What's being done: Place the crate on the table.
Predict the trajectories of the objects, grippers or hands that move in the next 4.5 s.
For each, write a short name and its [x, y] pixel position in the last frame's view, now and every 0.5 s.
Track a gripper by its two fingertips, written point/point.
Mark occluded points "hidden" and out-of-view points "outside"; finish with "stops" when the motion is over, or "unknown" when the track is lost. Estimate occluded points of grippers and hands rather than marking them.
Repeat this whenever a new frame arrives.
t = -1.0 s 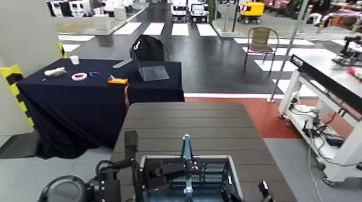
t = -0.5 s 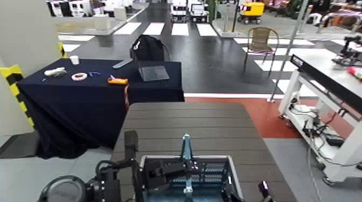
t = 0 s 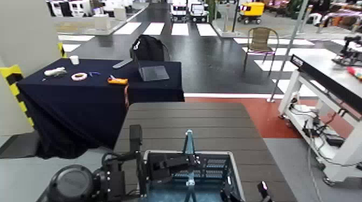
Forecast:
blue plastic crate with handles: [192, 185] [188, 173] [195, 165] [192, 164] [192, 167] stops
left gripper: [200, 161]/[198, 159] [196, 146]/[195, 144] [201, 138]/[200, 135] [202, 136]/[200, 134] [200, 139]/[198, 137] [202, 139]/[196, 137] [194, 131]/[187, 130] [177, 126]/[169, 126] [163, 132]/[147, 132] [150, 141]/[124, 140]

